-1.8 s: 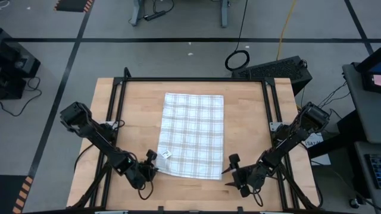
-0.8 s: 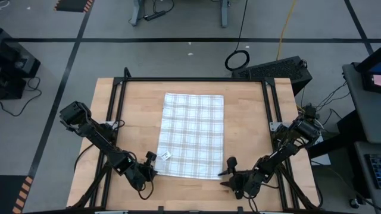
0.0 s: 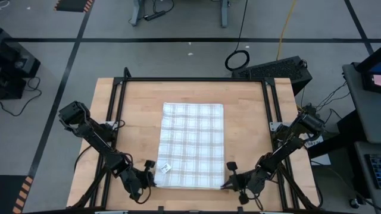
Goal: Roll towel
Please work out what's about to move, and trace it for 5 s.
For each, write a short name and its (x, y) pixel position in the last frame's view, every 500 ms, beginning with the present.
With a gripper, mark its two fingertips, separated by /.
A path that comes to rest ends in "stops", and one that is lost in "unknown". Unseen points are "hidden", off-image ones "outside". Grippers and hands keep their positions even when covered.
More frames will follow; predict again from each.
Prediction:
white plaid towel: (192, 146) (191, 153) (191, 144) (190, 144) (190, 152) (190, 146) (190, 142) (192, 138) stops
robot's left gripper: (156, 186)/(155, 186) (157, 186)/(157, 186) (158, 158)/(158, 159) (159, 159)/(159, 159) (152, 181)/(152, 182) (158, 150)/(158, 150) (159, 135)/(159, 135) (163, 146)/(163, 146) (161, 134)/(161, 134) (162, 131)/(163, 131) (163, 130)/(163, 131)
robot's right gripper: (221, 188)/(221, 187) (221, 183)/(221, 183) (220, 161)/(220, 161) (220, 162)/(220, 162) (227, 186)/(227, 186) (223, 153)/(223, 153) (221, 133)/(221, 133) (222, 143)/(222, 143) (223, 129)/(223, 129) (220, 129)/(220, 129) (219, 129)/(219, 129)

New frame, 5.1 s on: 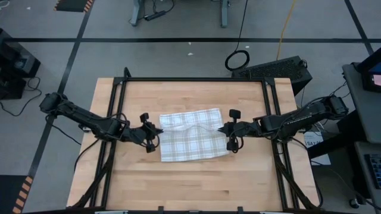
white plaid towel: (192, 136) (192, 136) (193, 138) (194, 139) (196, 147) (197, 153) (198, 149) (199, 146) (200, 146) (202, 144) (201, 142)
robot's left gripper: (163, 131)/(163, 131) (165, 138)/(165, 138) (167, 152)/(167, 153) (168, 152)/(168, 152) (161, 163)/(161, 163) (160, 150)/(160, 150) (163, 159)/(163, 159) (163, 139)/(163, 139) (166, 136)/(166, 136) (169, 131)/(169, 131) (170, 129)/(171, 129)
robot's right gripper: (219, 129)/(219, 129) (219, 136)/(219, 136) (221, 147)/(221, 147) (223, 155)/(223, 155) (231, 167)/(231, 167) (231, 145)/(231, 145) (232, 156)/(232, 156) (234, 132)/(234, 132) (233, 130)/(233, 130) (232, 124)/(232, 124) (231, 122)/(232, 121)

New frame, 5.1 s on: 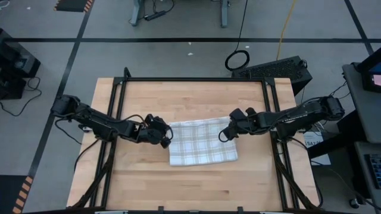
robot's left gripper: (170, 126)/(170, 127) (168, 126)/(172, 130) (159, 121)/(162, 123) (166, 124)/(171, 126) (171, 126)/(176, 127) (168, 129)/(173, 131) (172, 126)/(175, 128) (173, 126)/(173, 126) (179, 132)/(179, 133) (175, 134)/(175, 134) (174, 138)/(174, 139)
robot's right gripper: (231, 121)/(233, 120) (227, 125)/(231, 122) (230, 118)/(234, 118) (227, 123)/(232, 122) (229, 121)/(230, 121) (229, 118)/(229, 118) (226, 113)/(226, 113) (226, 108)/(227, 108) (226, 117)/(230, 115) (224, 128)/(226, 128) (224, 135)/(224, 135)

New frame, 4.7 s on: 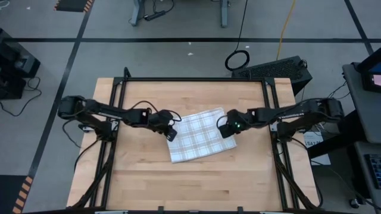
robot's left gripper: (174, 131)/(175, 131) (174, 143)/(174, 144) (168, 144)/(168, 145) (169, 137)/(169, 137) (173, 147)/(173, 148) (173, 138)/(173, 139) (179, 123)/(179, 124) (180, 133)/(180, 133) (182, 146)/(182, 147) stops
robot's right gripper: (225, 131)/(225, 131) (223, 139)/(223, 139) (215, 150)/(215, 150) (216, 135)/(216, 135) (221, 131)/(221, 131) (222, 145)/(222, 145) (209, 162)/(209, 162) (215, 151)/(215, 151) (214, 153)/(214, 153) (211, 162)/(211, 162) (207, 157)/(207, 156)

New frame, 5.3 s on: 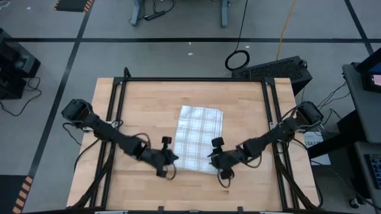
robot's left gripper: (179, 157)/(179, 157) (172, 164)/(171, 172) (170, 162)/(165, 171) (172, 161)/(166, 169) (174, 167)/(168, 174) (175, 163)/(170, 170) (178, 164)/(173, 170) (178, 164)/(175, 167) (177, 164)/(176, 165) (177, 164)/(176, 165) (177, 169)/(177, 169)
robot's right gripper: (209, 162)/(207, 157) (222, 178)/(218, 168) (223, 174)/(219, 165) (219, 178)/(215, 169) (218, 178)/(214, 169) (216, 175)/(212, 166) (216, 176)/(212, 167) (215, 176)/(212, 168) (218, 173)/(214, 163) (216, 173)/(212, 166) (213, 174)/(213, 174)

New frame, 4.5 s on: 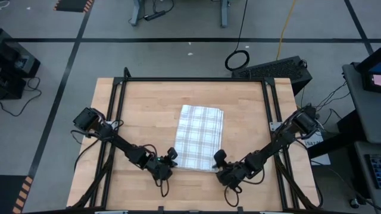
white plaid towel: (198, 139) (197, 146) (195, 153) (195, 158) (200, 152) (200, 152) (200, 152) (201, 152) (200, 152) stops
robot's left gripper: (177, 164)/(176, 165) (177, 169)/(177, 169) (173, 182)/(173, 183) (173, 183)/(172, 184) (175, 174)/(175, 175) (176, 177)/(176, 178) (177, 177)/(177, 178) (177, 176)/(177, 177) (178, 177)/(177, 178) (173, 179)/(170, 191) (178, 180)/(175, 187)
robot's right gripper: (216, 173)/(212, 166) (213, 174)/(213, 174) (211, 184)/(211, 184) (211, 188)/(211, 188) (216, 181)/(216, 181) (218, 184)/(217, 183) (220, 194)/(217, 181) (216, 188)/(213, 178) (213, 183)/(213, 183) stops

